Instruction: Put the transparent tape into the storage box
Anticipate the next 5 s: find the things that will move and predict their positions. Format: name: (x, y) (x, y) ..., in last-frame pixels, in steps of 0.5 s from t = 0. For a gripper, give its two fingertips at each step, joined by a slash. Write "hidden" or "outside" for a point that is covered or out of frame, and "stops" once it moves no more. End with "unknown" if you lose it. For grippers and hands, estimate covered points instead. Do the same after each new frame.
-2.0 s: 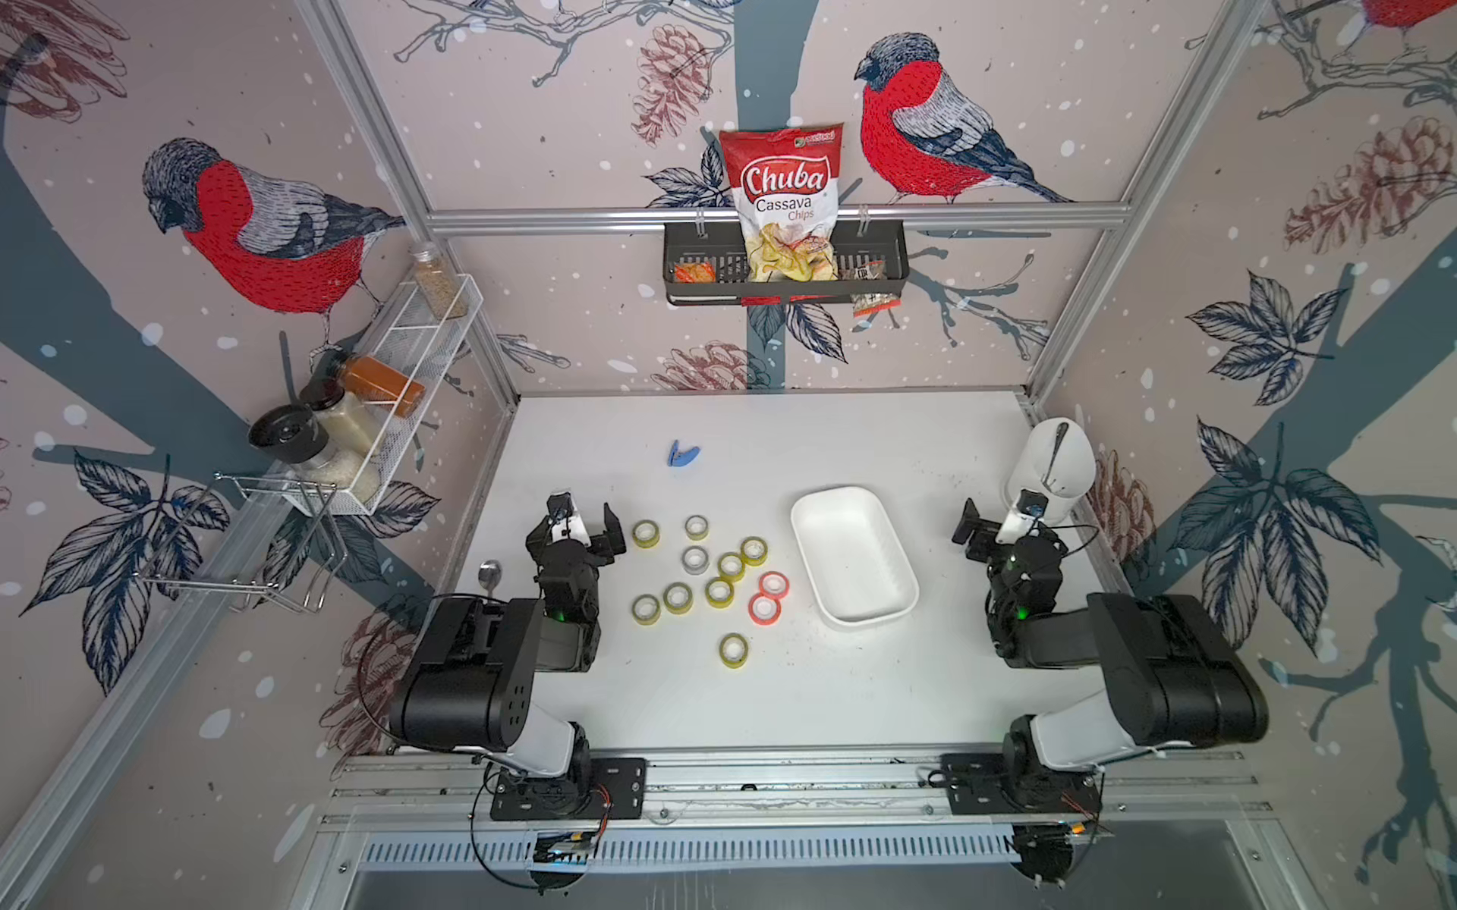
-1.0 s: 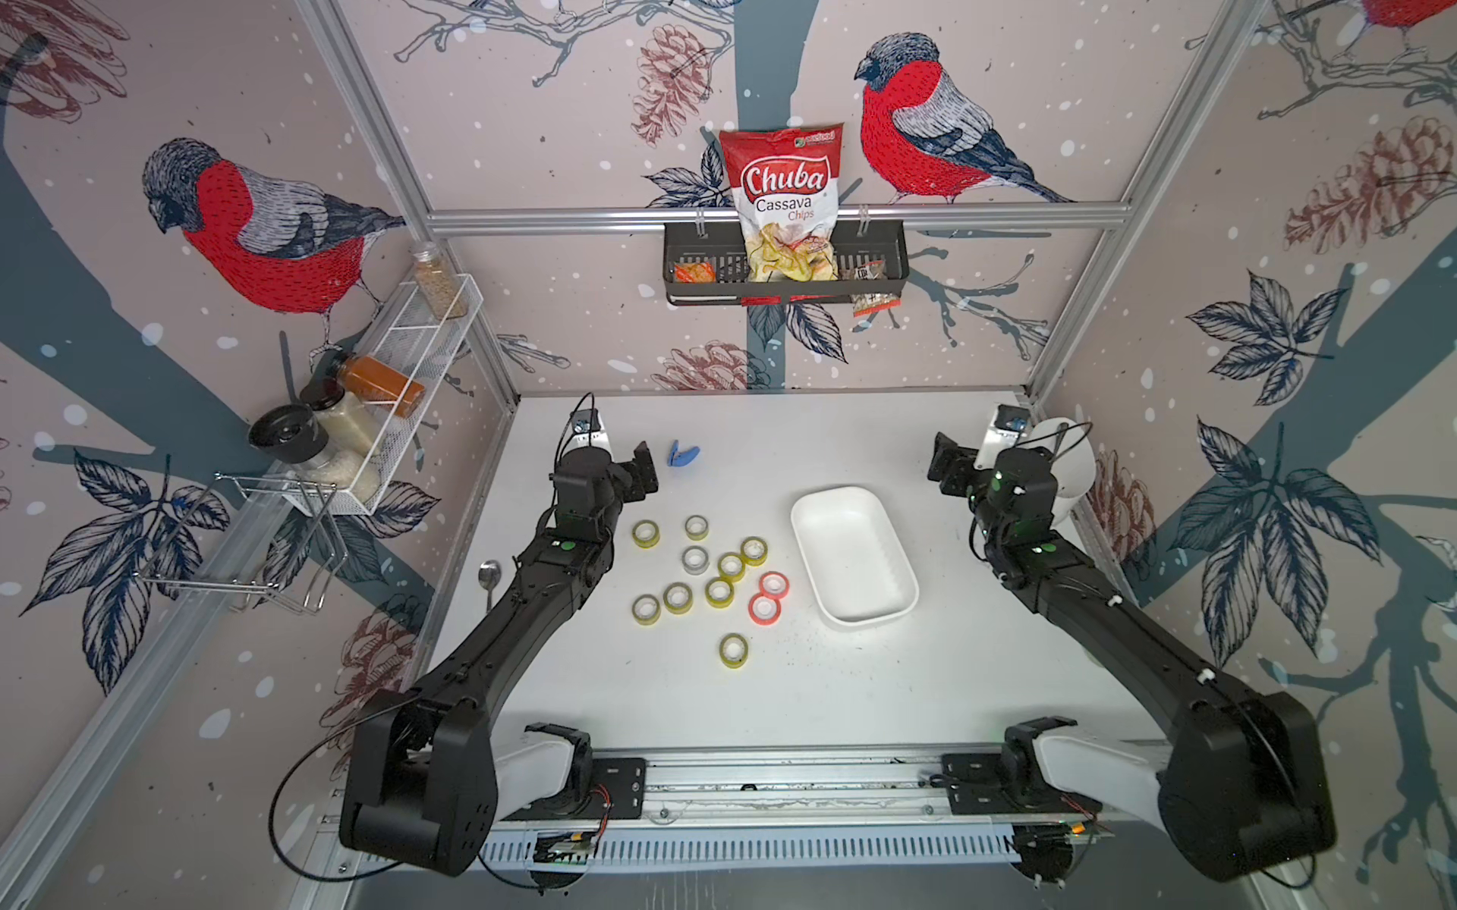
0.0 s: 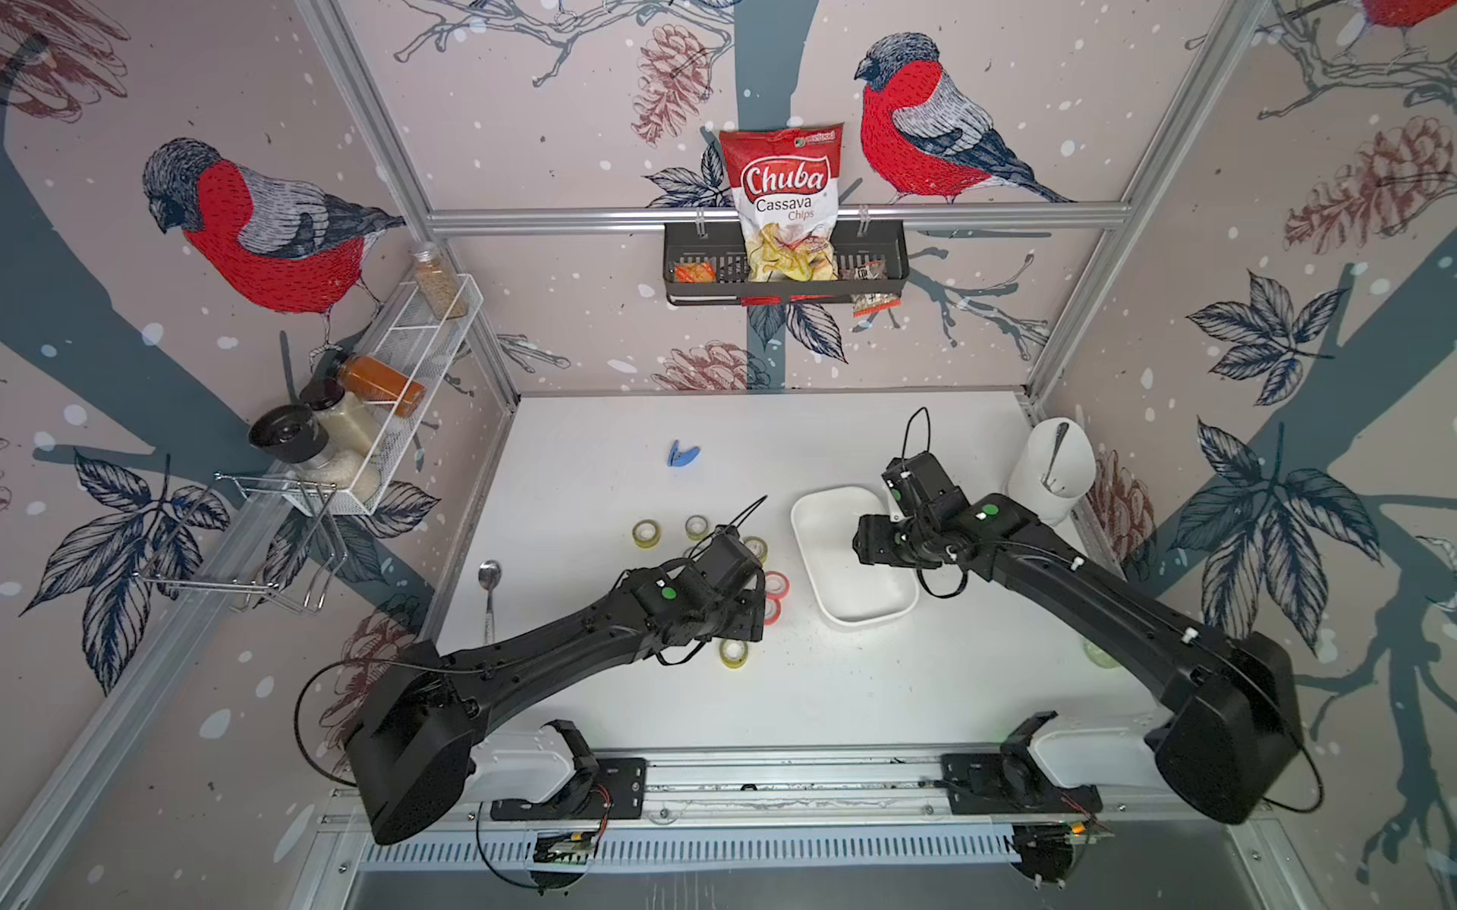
yellowish transparent tape roll: (733, 648) (733, 652) hidden hidden hidden hidden (820, 526) (820, 536) (820, 539) (820, 539) hidden
robot's left gripper: (717, 607)/(760, 612) (714, 641)/(756, 643) (717, 649)/(752, 651) (730, 641)/(757, 644) (779, 557)/(809, 561) (821, 503)/(848, 509) (810, 517)/(836, 523) (811, 528)/(838, 534) (819, 503)/(850, 510) (751, 521)/(789, 527) (675, 574)/(710, 570)
robot's right gripper: (854, 544)/(892, 547) (876, 556)/(916, 563) (882, 558)/(920, 567) (899, 556)/(935, 567) (931, 539)/(965, 555) (931, 532)/(965, 547) (930, 536)/(963, 551) (929, 537)/(963, 553) (917, 531)/(953, 542) (842, 542)/(875, 537) (766, 594)/(792, 579)

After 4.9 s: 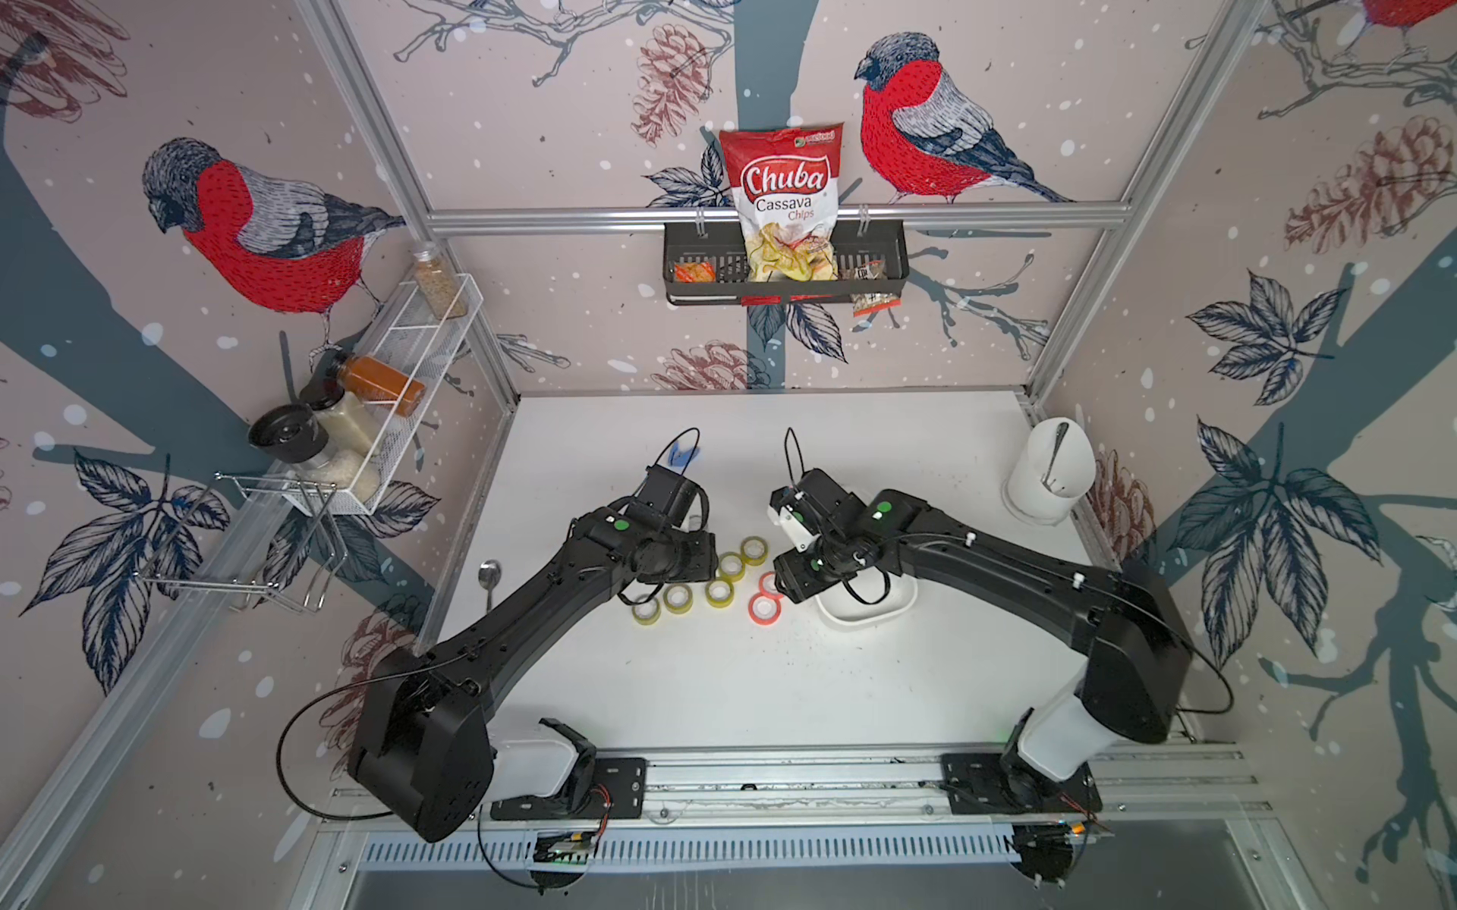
yellowish transparent tape roll: (719, 591) (719, 591) hidden (719, 594) (721, 594) hidden hidden hidden hidden hidden (847, 530)
robot's left gripper: (680, 566)/(716, 564) (654, 574)/(690, 570) (646, 575)/(682, 571) (646, 576)/(681, 571) (647, 577)/(682, 572) (659, 578)/(692, 572) (684, 558)/(714, 551) (737, 530)/(766, 526) (776, 526)/(805, 524) stops
robot's right gripper: (777, 587)/(805, 573) (728, 599)/(758, 584) (711, 603)/(747, 591) (697, 598)/(731, 586) (704, 597)/(731, 587) (702, 580)/(730, 571) (726, 539)/(754, 534) (802, 518)/(831, 519) (844, 526)/(872, 529) (836, 524)/(863, 525) (833, 526)/(860, 526)

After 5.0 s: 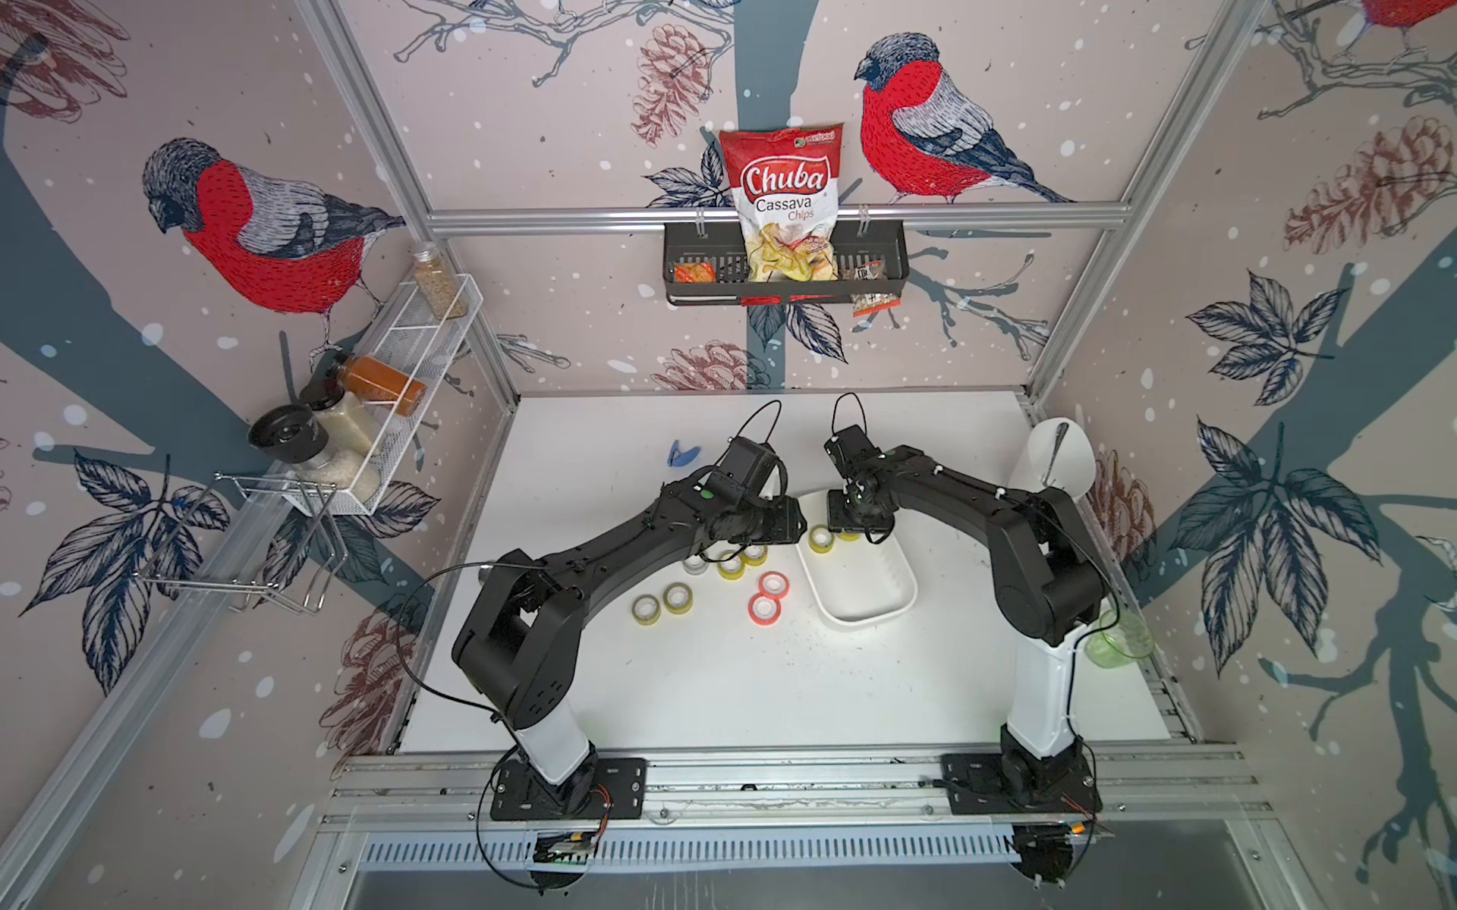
robot's left gripper: (777, 529)/(806, 527) (776, 528)/(805, 527) (764, 536)/(792, 535) (703, 554)/(732, 549) (674, 572)/(702, 565) (675, 575)/(703, 568) (676, 575)/(704, 567) (678, 572)/(706, 565) (679, 570)/(707, 563) (684, 569)/(711, 562) (729, 554)/(754, 551)
robot's right gripper: (833, 526)/(860, 526) (827, 526)/(858, 527) (800, 521)/(832, 518) (747, 537)/(777, 528) (741, 556)/(761, 550) (739, 545)/(757, 543) (734, 547)/(748, 545) (737, 553)/(750, 551) (737, 544)/(745, 543) (739, 512)/(746, 511) (799, 517)/(807, 517)

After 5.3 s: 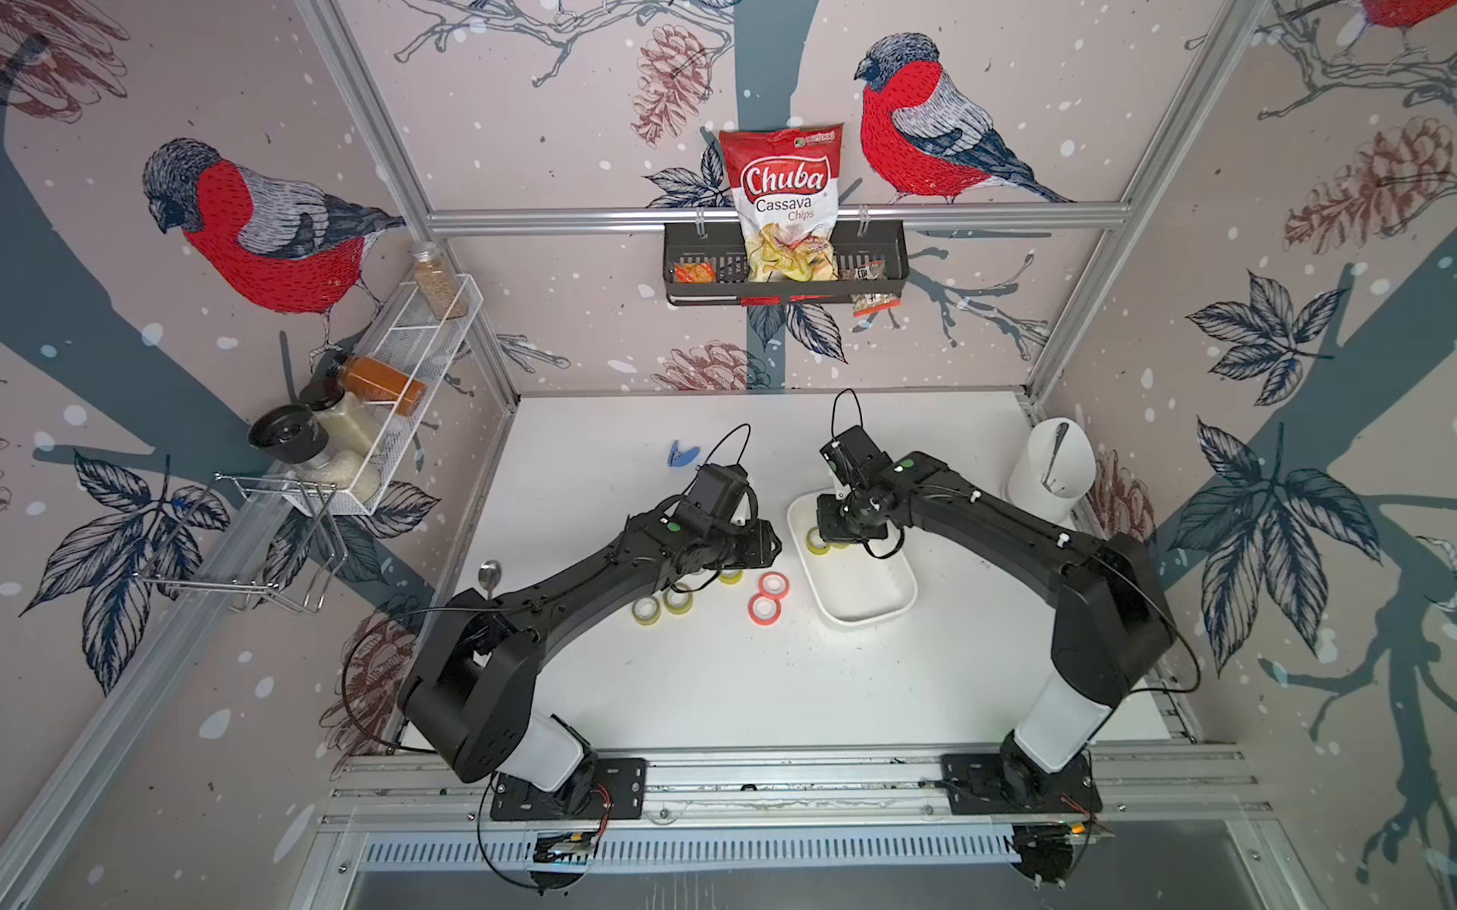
robot's left gripper: (754, 549)/(780, 547) (756, 549)/(782, 547) (755, 549)/(781, 547) (746, 547)/(772, 545) (703, 562)/(729, 556) (679, 575)/(704, 567) (674, 582)/(699, 572) (672, 581)/(697, 572) (673, 583)/(698, 574) (689, 579)/(713, 570) (741, 562)/(766, 557)
robot's right gripper: (824, 532)/(832, 533) (819, 561)/(828, 561) (813, 563)/(823, 564) (809, 539)/(825, 539) (767, 541)/(791, 533) (726, 566)/(753, 552) (716, 584)/(746, 567) (716, 579)/(743, 566) (722, 554)/(745, 544) (769, 522)/(794, 519) (834, 538)/(859, 539)

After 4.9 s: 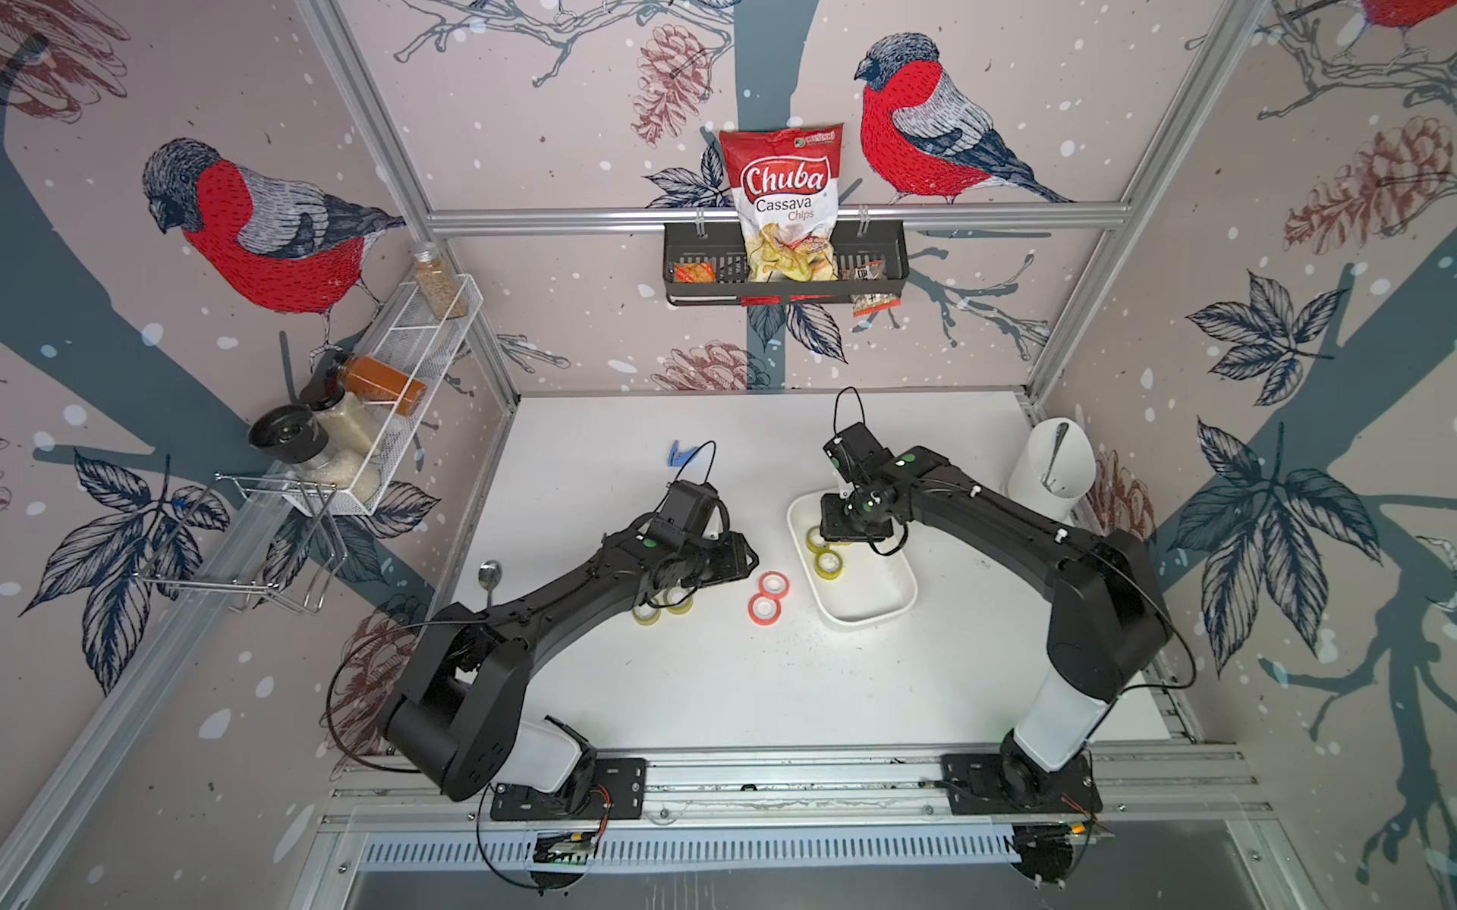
robot's left gripper: (733, 566)/(757, 560) (751, 558)/(775, 553) (751, 558)/(775, 553) (748, 561)/(773, 556) (733, 566)/(759, 561) (677, 583)/(702, 572) (649, 590)/(674, 577) stops
robot's right gripper: (822, 532)/(847, 533) (848, 555)/(873, 557) (842, 559)/(866, 561) (837, 551)/(865, 553) (800, 542)/(830, 536) (727, 538)/(752, 527) (691, 537)/(722, 528) (689, 541)/(721, 531) (682, 534)/(710, 525) (684, 529)/(706, 521) (703, 510)/(727, 503)

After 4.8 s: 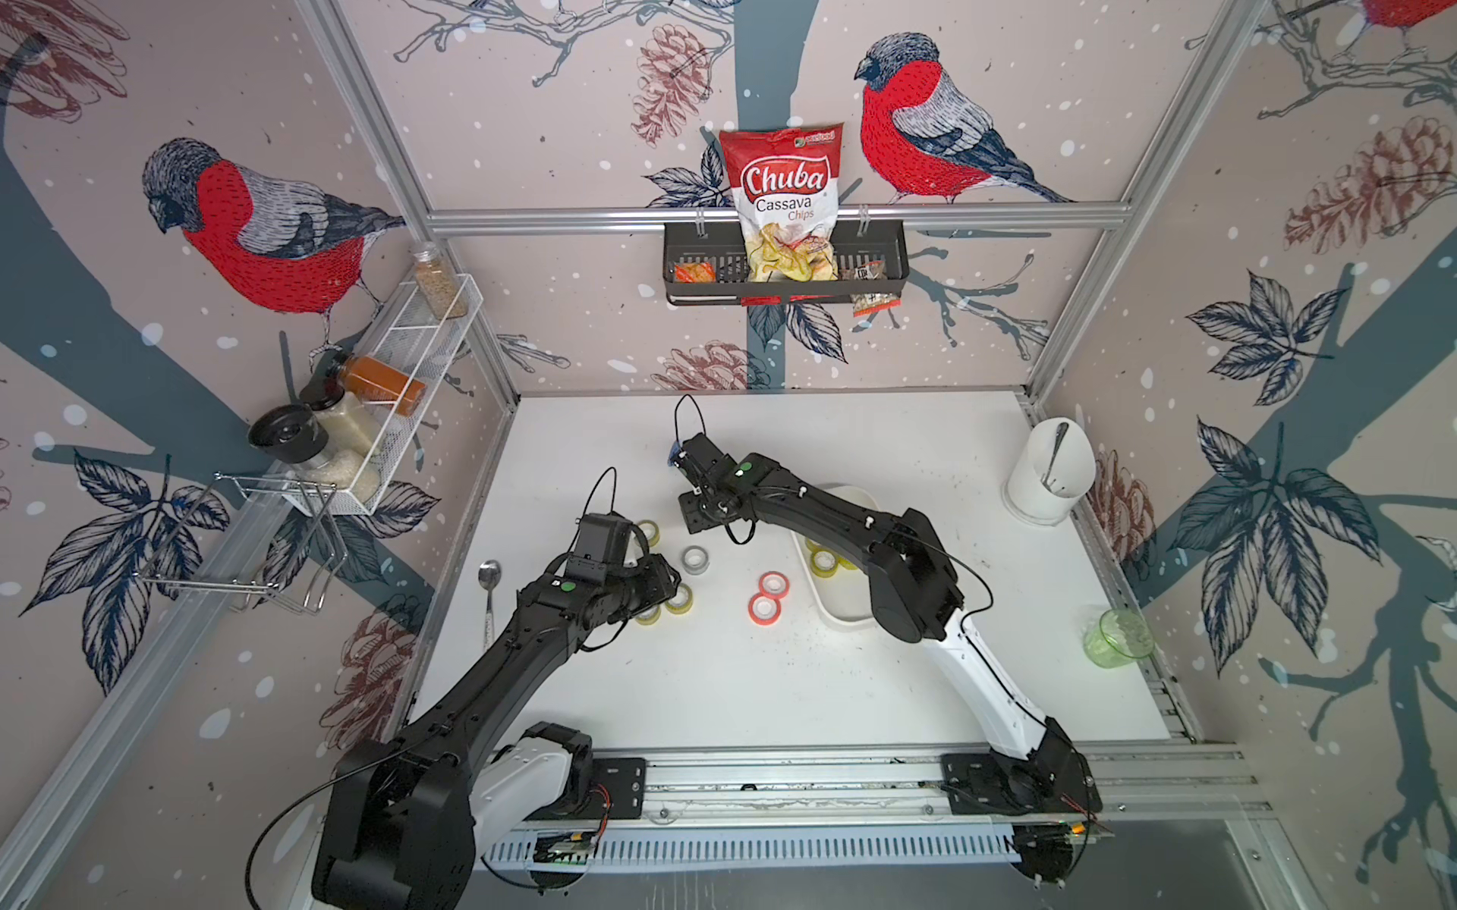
robot's left gripper: (654, 590)/(679, 577) (660, 593)/(684, 581) (664, 589)/(688, 577) (693, 582)/(717, 573) (705, 579)/(729, 570) (705, 579)/(730, 570) (705, 579)/(730, 571) (705, 580)/(730, 571) (702, 574)/(727, 566) (667, 573)/(694, 561) (625, 562)/(674, 548)
robot's right gripper: (687, 516)/(711, 509) (734, 505)/(758, 502) (776, 519)/(800, 518) (818, 530)/(842, 532) (826, 558)/(850, 559) (829, 589)/(851, 589) (824, 582)/(846, 583) (821, 578)/(848, 579) (819, 546)/(846, 546) (805, 540)/(832, 537) (796, 545)/(825, 540)

